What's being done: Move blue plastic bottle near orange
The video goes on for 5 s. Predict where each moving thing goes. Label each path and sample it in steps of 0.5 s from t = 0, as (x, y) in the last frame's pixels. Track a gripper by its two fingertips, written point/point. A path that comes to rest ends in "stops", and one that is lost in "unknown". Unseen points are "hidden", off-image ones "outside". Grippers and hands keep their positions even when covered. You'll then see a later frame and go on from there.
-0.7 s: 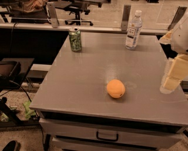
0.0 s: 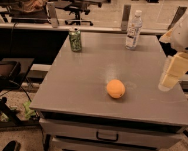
robot gripper: (162, 88)/(159, 40) (157, 72)/(164, 35) (152, 56)/(168, 29) (143, 49)/(158, 26) (135, 41)/(148, 24) (128, 36)/(140, 21) (124, 35)/(137, 19) (126, 33)/(134, 21) (127, 31)/(132, 24) (127, 30)/(131, 25) (126, 34)/(129, 27)

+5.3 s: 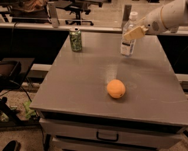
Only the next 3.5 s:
clear plastic water bottle: (129, 36) (127, 41) (124, 47) (122, 52) (121, 57) (121, 58) (120, 60) (120, 61)
robot gripper: (124, 37)/(128, 30) (122, 44)/(126, 35) (120, 50)/(124, 39) (118, 55)/(123, 44) (117, 61)/(122, 49) (118, 65)/(123, 45) (119, 69)/(124, 41) (119, 72)/(125, 38)

